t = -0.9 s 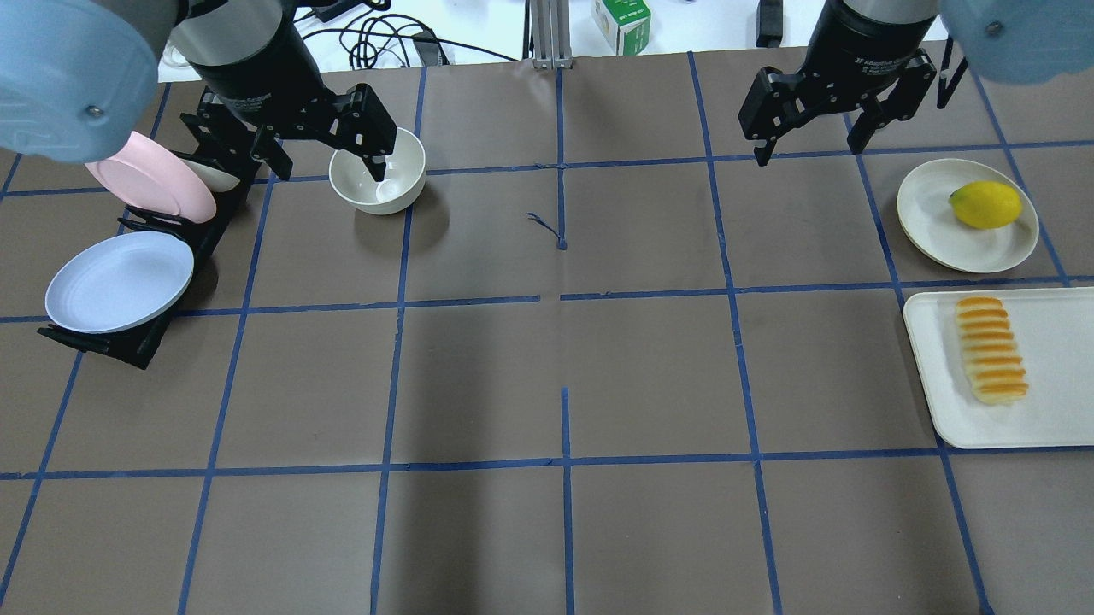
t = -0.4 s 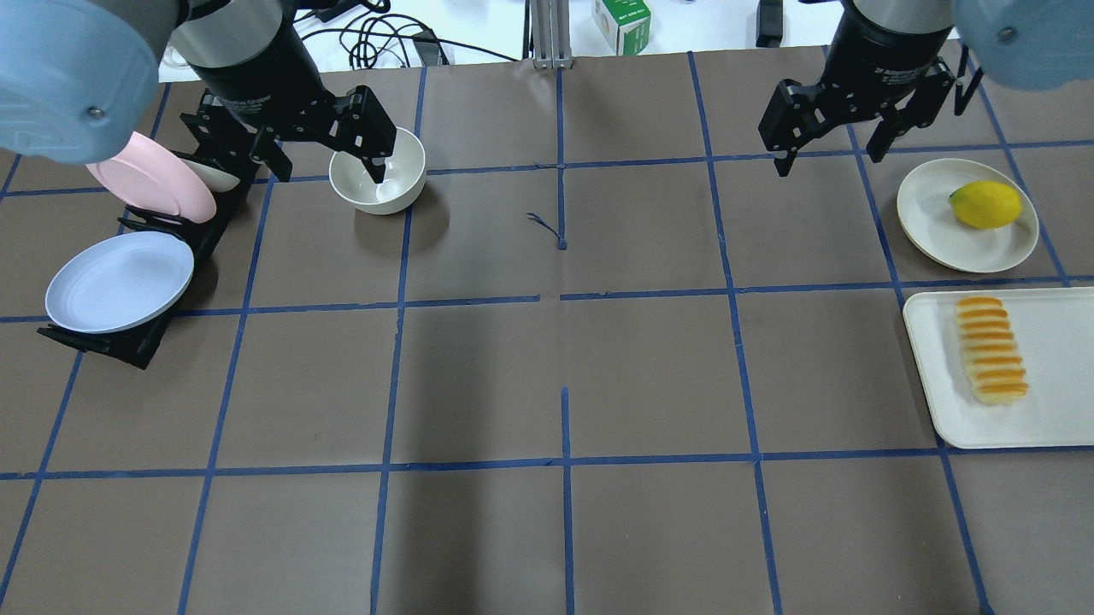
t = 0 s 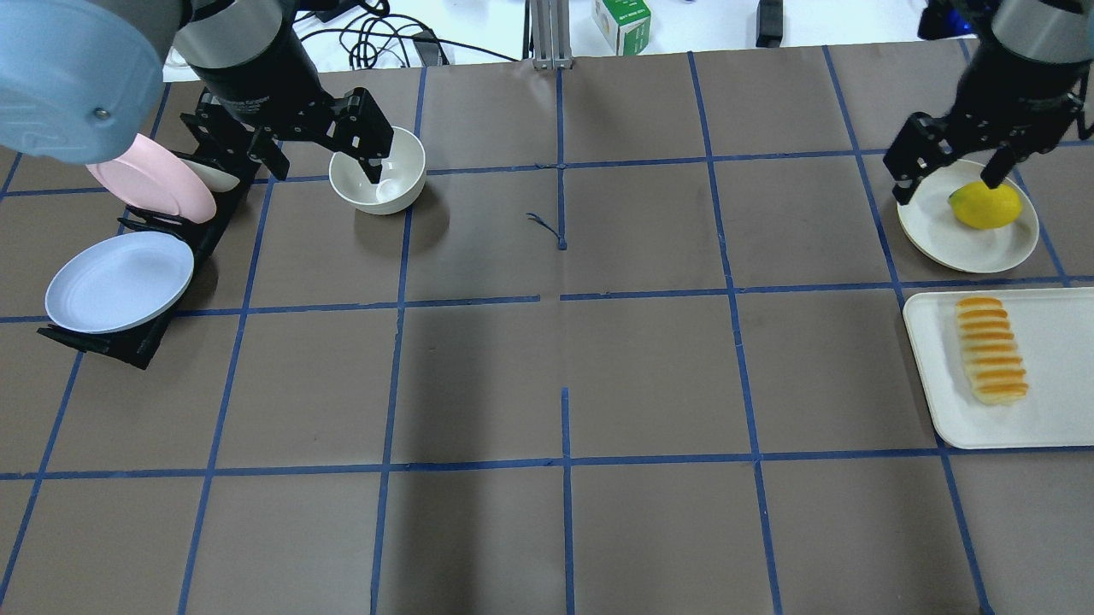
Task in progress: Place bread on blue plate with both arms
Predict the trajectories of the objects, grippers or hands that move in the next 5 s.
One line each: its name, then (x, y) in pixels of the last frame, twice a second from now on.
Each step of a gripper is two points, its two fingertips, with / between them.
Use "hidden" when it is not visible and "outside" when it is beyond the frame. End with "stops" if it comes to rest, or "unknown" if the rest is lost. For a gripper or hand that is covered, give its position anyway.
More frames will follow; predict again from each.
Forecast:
blue plate: (120, 282) (120, 282) (120, 282) (120, 282) (120, 282) (120, 282) (118, 281) (91, 274) (195, 265) (339, 252) (481, 263)
ridged yellow bread: (991, 349) (991, 349) (991, 349) (991, 349) (991, 349) (993, 343) (1006, 326) (1028, 298) (1017, 233) (930, 191) (836, 183)
robot's left gripper: (289, 173)/(373, 176) (176, 159)/(261, 148) (25, 198)/(108, 168) outside/(49, 229) (10, 302)/(66, 270) (45, 310)/(67, 297) (56, 310)/(56, 310) (20, 296)/(20, 296) (86, 286)/(86, 286) (262, 252)/(262, 252) (429, 259)/(429, 259)
robot's right gripper: (899, 196)/(982, 181) (978, 261)/(1056, 255) (956, 322)/(1025, 318) (953, 347)/(1018, 342) (949, 356)/(1011, 352) (965, 348)/(1001, 344) (988, 334)/(998, 333) (1003, 310)/(1003, 310) (1002, 257)/(1002, 257) (911, 200)/(911, 200) (803, 211)/(803, 211)

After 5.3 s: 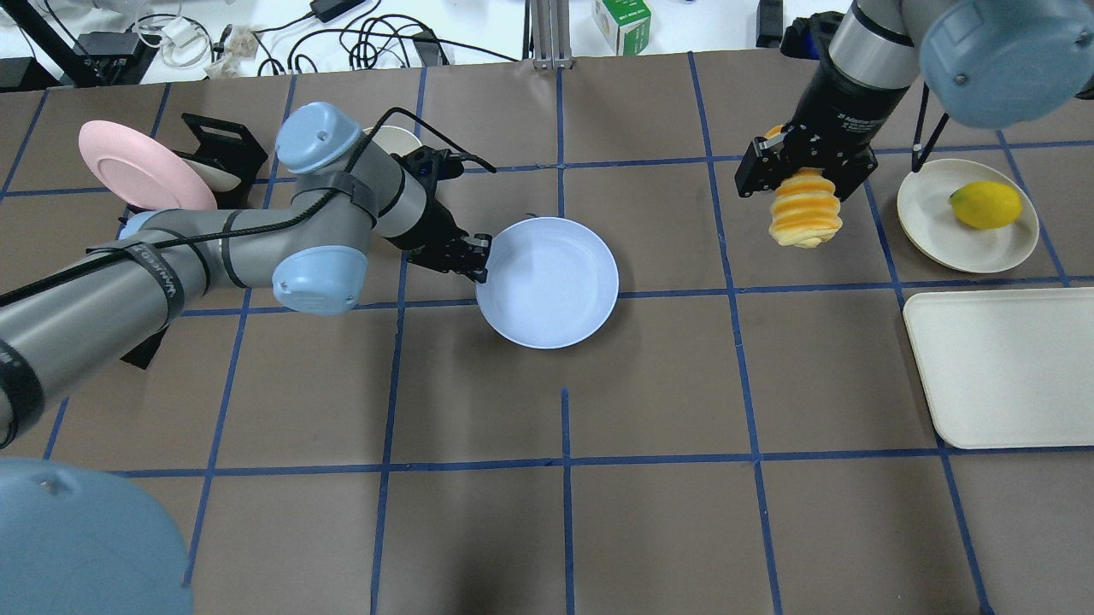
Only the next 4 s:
blue plate: (547, 282) (566, 301) stops
ridged yellow bread: (802, 188) (726, 205) (677, 223) (609, 260) (584, 281) (582, 295) (581, 304) stops
robot's left gripper: (481, 276)/(481, 276) (500, 293)/(508, 293) (430, 255)/(482, 256) (354, 237)/(432, 242) (323, 236)/(406, 241) stops
robot's right gripper: (776, 213)/(776, 213) (710, 221)/(710, 221) (661, 240)/(661, 240) (599, 273)/(599, 273) (576, 295)/(577, 296) (557, 300)/(598, 307) (555, 274)/(616, 286) (678, 200)/(750, 210) (775, 163)/(865, 169)

